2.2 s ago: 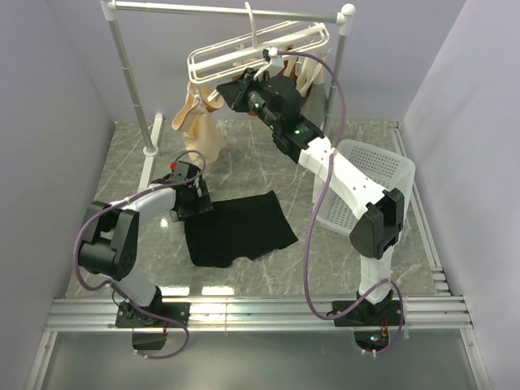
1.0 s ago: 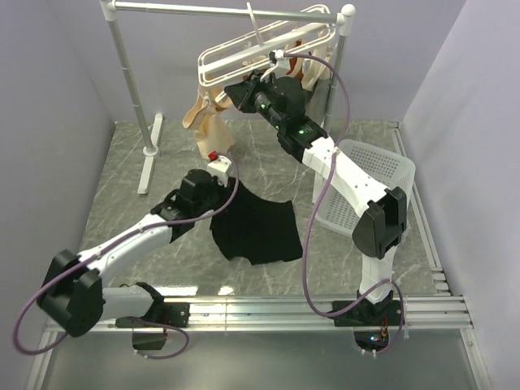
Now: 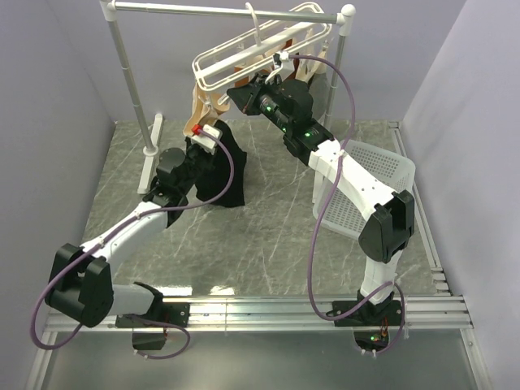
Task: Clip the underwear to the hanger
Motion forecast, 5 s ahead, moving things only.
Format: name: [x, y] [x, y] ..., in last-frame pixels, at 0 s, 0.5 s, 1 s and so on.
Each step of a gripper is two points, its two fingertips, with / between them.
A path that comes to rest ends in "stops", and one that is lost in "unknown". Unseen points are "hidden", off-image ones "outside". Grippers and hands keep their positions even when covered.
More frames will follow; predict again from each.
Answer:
black underwear: [222, 167] [225, 156] [226, 150] [230, 149] [231, 146] [228, 141] [230, 146] [220, 136] [217, 132] [214, 127] [217, 126]
white clip hanger: [262, 49] [262, 49] [262, 49] [262, 50] [258, 50] [252, 53] [255, 52] stops
robot's left gripper: [217, 137]/[217, 137] [219, 122]/[219, 122] [219, 116]/[219, 116] [222, 111]/[222, 111] [223, 108]/[223, 108] [223, 104]/[223, 104] [209, 103]/[223, 111] [188, 116]/[211, 129] [188, 155]/[212, 171] [200, 156]/[225, 164] [211, 132]/[231, 133]
robot's right gripper: [230, 91]/[231, 91] [229, 91]/[230, 91] [229, 91]/[230, 91] [228, 92]/[228, 92] [225, 92]/[230, 92] [220, 97]/[233, 98] [236, 116]/[252, 114] [264, 170]/[280, 161] [277, 184]/[292, 175] [265, 178]/[278, 173] [254, 169]/[268, 168]

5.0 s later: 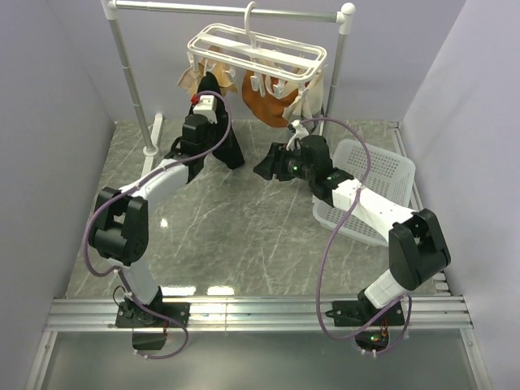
black underwear: [217, 126] [218, 133] [211, 146] [220, 160] [221, 162] [223, 164] [233, 154] [248, 145] [255, 148] [258, 146] [254, 147]
robot's left gripper: [212, 132]/[230, 132] [225, 140]/[225, 140] [216, 150]/[216, 150] [220, 157]/[220, 157] [219, 159]/[219, 159] [219, 161]/[219, 161] [205, 155]/[215, 163] [209, 166]/[214, 171] [250, 170]/[251, 171] [270, 150]/[272, 151] [263, 149]/[269, 153]
robot's right gripper: [254, 169]/[267, 168] [248, 160]/[261, 161] [240, 157]/[251, 162] [241, 167]/[248, 179] [237, 168]/[241, 184] [232, 174]/[233, 175] [259, 156]/[259, 156] [272, 154]/[272, 154] [278, 154]/[278, 154] [267, 176]/[267, 176] [262, 177]/[262, 177]

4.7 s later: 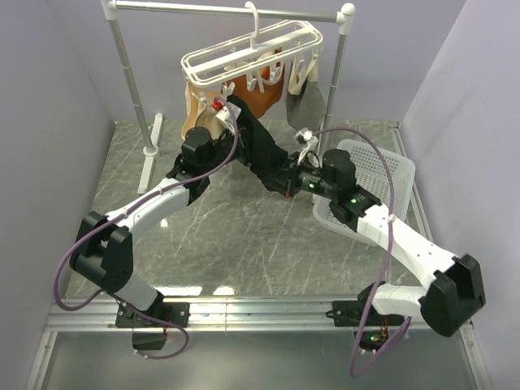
black underwear: [259, 145] [249, 148] [237, 144] [226, 131] [223, 132] [220, 126] [219, 122] [219, 122] [219, 122] stops
robot's left gripper: [272, 145]/[274, 146] [250, 155]/[258, 159] [222, 160]/[233, 165] [212, 160]/[224, 168] [215, 170]/[225, 185] [230, 158]/[241, 175] [243, 104]/[260, 118] [252, 84]/[267, 94] [259, 86]/[263, 88] [261, 88]/[265, 91] [265, 90]/[268, 93]
robot's right gripper: [263, 179]/[263, 179] [261, 178]/[261, 178] [246, 181]/[250, 179] [239, 186]/[250, 179] [259, 169]/[270, 162] [280, 148]/[292, 142] [287, 125]/[301, 120] [285, 120]/[299, 113] [274, 117]/[286, 112] [259, 98]/[272, 95] [260, 86]/[276, 84]

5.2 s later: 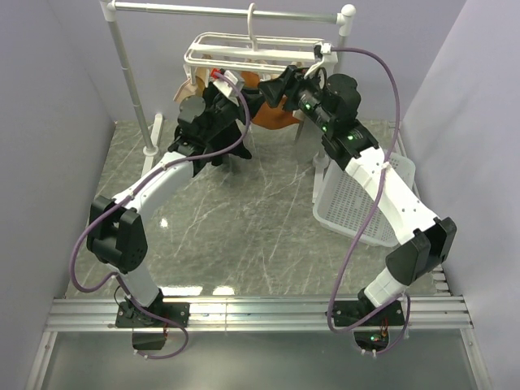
robot's left gripper: [266, 92]/[269, 94] [268, 93]/[271, 96] [270, 94]/[272, 97] [259, 102]/[267, 116] [253, 134]/[257, 156] [265, 148]/[265, 174] [262, 142]/[260, 169] [258, 139]/[256, 166] [250, 136]/[247, 162] [248, 132]/[243, 157] [239, 145]/[238, 147]

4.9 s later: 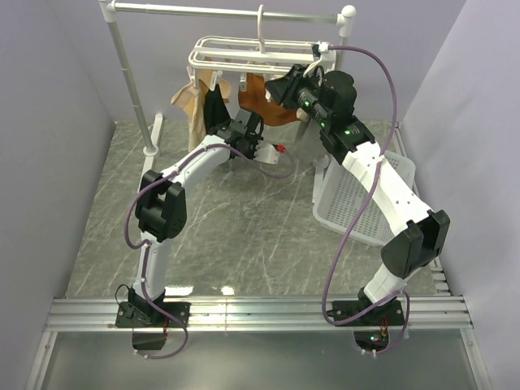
black underwear: [222, 128] [218, 131] [228, 138] [236, 138] [241, 134] [244, 132] [245, 132] stops
robot's left gripper: [239, 142]/[237, 148] [238, 150]/[238, 150] [240, 146]/[240, 146] [249, 119]/[249, 119] [255, 113]/[255, 113] [257, 109]/[257, 109] [257, 108]/[257, 108] [259, 107]/[259, 107] [259, 105]/[259, 105] [261, 105]/[261, 105] [262, 99]/[262, 99]

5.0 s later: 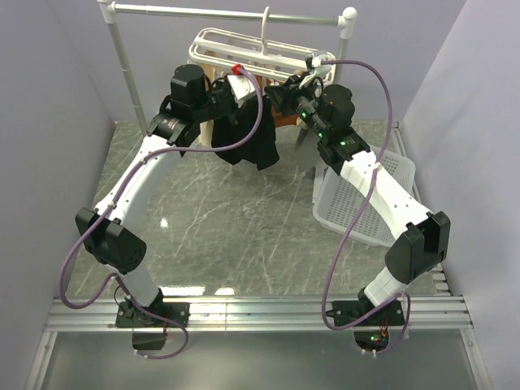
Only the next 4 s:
black underwear: [245, 128] [244, 127] [244, 126] [242, 123] [247, 128] [253, 122] [253, 122] [253, 122] [254, 117]
robot's left gripper: [262, 99]/[262, 99] [261, 96]/[261, 96] [261, 97]/[261, 97] [261, 97]/[261, 97] [262, 94]/[262, 94] [259, 92]/[264, 102] [239, 110]/[255, 139] [194, 148]/[217, 166] [171, 190]/[197, 198]
robot's right gripper: [266, 89]/[270, 88] [266, 89]/[270, 88] [265, 89]/[270, 88] [262, 98]/[274, 95] [257, 104]/[274, 100] [280, 106]/[298, 99] [317, 128]/[338, 120] [333, 168]/[356, 160] [331, 211]/[353, 206]

